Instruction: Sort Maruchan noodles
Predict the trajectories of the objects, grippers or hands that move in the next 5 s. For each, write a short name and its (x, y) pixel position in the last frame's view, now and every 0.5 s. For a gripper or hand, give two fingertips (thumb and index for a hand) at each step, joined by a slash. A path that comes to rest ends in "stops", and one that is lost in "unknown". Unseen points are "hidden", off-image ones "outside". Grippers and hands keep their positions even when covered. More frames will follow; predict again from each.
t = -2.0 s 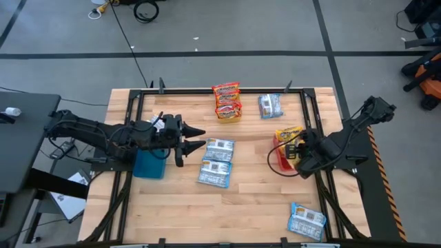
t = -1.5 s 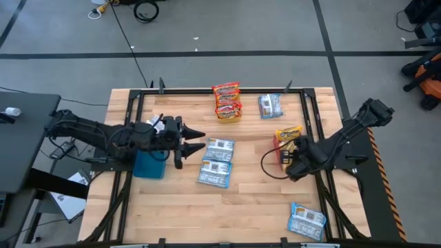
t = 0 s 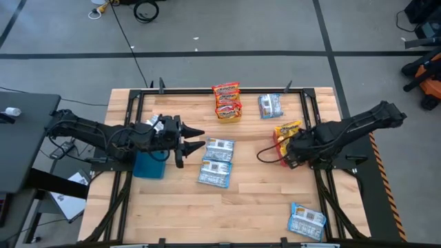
yellow noodle packet: (158, 127) (158, 127) (158, 127) (158, 127) (158, 127) (161, 126) (171, 123) (180, 120) (187, 116) (191, 114) (204, 125)
robot's left gripper: (205, 132)/(206, 142) (205, 132)/(206, 142) (205, 132)/(207, 142) (190, 124)/(194, 131) (160, 118)/(169, 122) (146, 121)/(155, 128) (163, 125)/(172, 130) (179, 110)/(185, 117) (182, 117)/(182, 127) (185, 119)/(186, 121) (196, 119)/(196, 119)
robot's right gripper: (298, 162)/(303, 160) (283, 154)/(288, 153) (288, 158)/(293, 157) (278, 162)/(283, 163) (290, 154)/(295, 154) (277, 124)/(282, 123) (273, 117)/(277, 115) (273, 118)/(277, 116) (272, 118)/(277, 117) (264, 115)/(268, 112) (248, 124)/(249, 118)

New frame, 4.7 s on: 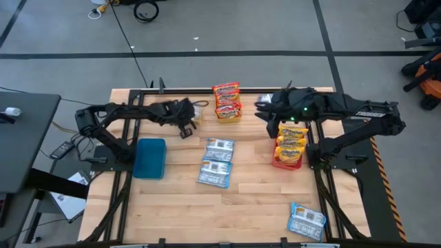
yellow noodle packet: (192, 115) (212, 131) (231, 136) (243, 127) (241, 127) (240, 127) (240, 127) (251, 133) (282, 148) (292, 153) (295, 154)
robot's left gripper: (187, 121)/(187, 121) (204, 125)/(204, 125) (232, 133)/(232, 133) (236, 124)/(236, 124) (231, 126)/(231, 126) (232, 126)/(232, 126) (233, 122)/(233, 122) (214, 115)/(211, 121) (193, 112)/(192, 121) (197, 115)/(196, 124) (195, 120)/(194, 128)
robot's right gripper: (255, 114)/(257, 110) (244, 137)/(244, 129) (262, 146)/(262, 137) (253, 147)/(252, 133) (242, 146)/(236, 129) (243, 144)/(234, 123) (246, 134)/(239, 123) (240, 134)/(237, 126) (283, 152)/(286, 145) (297, 159)/(299, 152) (291, 160)/(292, 153)

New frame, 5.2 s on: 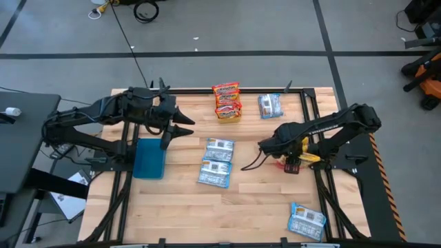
blue plastic container: (150, 158) (150, 158) (150, 158) (150, 158) (150, 158) (150, 158) (150, 158) (150, 158) (150, 158) (154, 156) (157, 149)
blue noodle packet: (215, 173) (215, 173) (215, 173) (215, 173) (215, 173) (215, 173) (209, 173) (186, 167) (153, 160) (156, 146) (160, 141)
robot's left gripper: (195, 123)/(194, 131) (196, 122)/(196, 130) (197, 124)/(199, 132) (195, 150)/(196, 159) (209, 179)/(208, 189) (211, 174)/(209, 186) (205, 178)/(205, 179) (179, 165)/(179, 166) (145, 157)/(145, 158) (154, 146)/(155, 147) (156, 137)/(157, 137)
robot's right gripper: (297, 163)/(298, 157) (292, 168)/(293, 161) (293, 166)/(294, 155) (276, 159)/(278, 146) (273, 150)/(273, 135) (277, 173)/(279, 158) (266, 181)/(270, 170) (263, 170)/(267, 159) (259, 162)/(263, 150) (258, 158)/(262, 147) (256, 157)/(261, 146)

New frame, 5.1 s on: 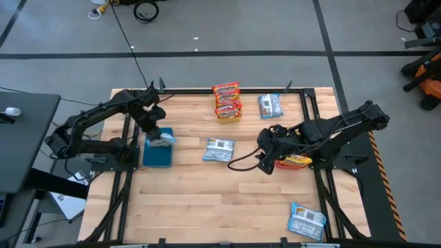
blue plastic container: (158, 147) (163, 147) (169, 146) (169, 146) (169, 145) (169, 145) (169, 145) (170, 144) (173, 138) (171, 139) (161, 152)
blue noodle packet: (161, 140) (166, 140) (172, 140) (171, 135) (172, 134) (172, 134) (172, 134) (173, 133) (177, 128) (173, 129) (164, 141)
robot's left gripper: (159, 139)/(160, 139) (166, 144)/(166, 144) (170, 138)/(170, 139) (167, 126)/(169, 129) (164, 120)/(169, 124) (160, 141)/(163, 143) (164, 151)/(164, 151) (162, 152)/(162, 153) (173, 136)/(174, 136) (159, 141)/(161, 142) (165, 173)/(168, 176)
robot's right gripper: (256, 157)/(261, 147) (256, 161)/(261, 150) (256, 161)/(261, 150) (256, 161)/(261, 151) (256, 161)/(261, 151) (255, 161)/(261, 151) (259, 168)/(265, 158) (263, 174)/(269, 164) (266, 173)/(272, 164) (265, 171)/(271, 161) (263, 168)/(270, 158)

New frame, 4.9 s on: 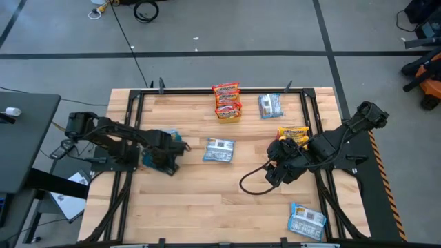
blue plastic container: (161, 151) (164, 157) (164, 157) (165, 157) (165, 157) (165, 157) (165, 157) (165, 157) (165, 157) (167, 157) (172, 156)
blue noodle packet: (219, 149) (219, 149) (219, 149) (219, 149) (220, 147) (217, 141) (207, 151) (185, 160) (162, 165) (165, 167) (172, 162)
robot's left gripper: (159, 168)/(162, 171) (167, 172)/(171, 175) (210, 153)/(210, 159) (220, 151)/(219, 163) (222, 149)/(221, 160) (218, 144)/(218, 145) (215, 145)/(215, 145) (173, 162)/(173, 162) (165, 162)/(165, 162) (170, 164)/(170, 164) (174, 157)/(174, 157)
robot's right gripper: (264, 168)/(270, 158) (263, 167)/(269, 157) (266, 166)/(271, 155) (278, 165)/(284, 155) (279, 163)/(285, 152) (278, 158)/(284, 147) (271, 156)/(278, 146) (267, 156)/(273, 147) stops

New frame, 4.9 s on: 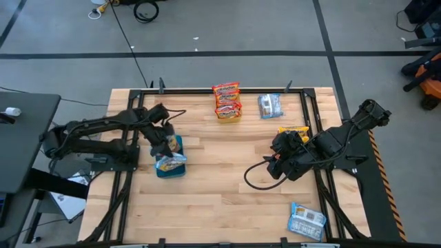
blue plastic container: (170, 156) (177, 155) (178, 155) (180, 153) (180, 153) (181, 153) (182, 153) (182, 153) (180, 155) (178, 159) (185, 156)
blue noodle packet: (166, 145) (170, 144) (170, 143) (171, 141) (171, 141) (172, 142) (172, 142) (173, 142) (172, 144) (171, 148) (181, 145)
blue noodle packet: (171, 162) (178, 161) (181, 161) (183, 160) (183, 159) (185, 157) (185, 157) (184, 157) (182, 160) (181, 166) (185, 163)
human hand: outside outside outside outside outside outside outside outside (321, 17)/(312, 23) (402, 48)/(391, 57) outside
robot's left gripper: (173, 157)/(173, 157) (180, 155)/(180, 155) (185, 157)/(185, 157) (185, 154)/(185, 154) (186, 153)/(186, 155) (180, 144)/(182, 151) (187, 152)/(189, 159) (187, 155)/(192, 165) (186, 146)/(196, 157) (183, 158)/(190, 165) (187, 151)/(189, 153)
robot's right gripper: (264, 157)/(271, 148) (265, 160)/(271, 150) (265, 165)/(272, 156) (265, 167)/(272, 158) (265, 166)/(272, 157) (263, 163)/(269, 153) (264, 160)/(268, 148) (273, 167)/(276, 154) (282, 173)/(282, 160) stops

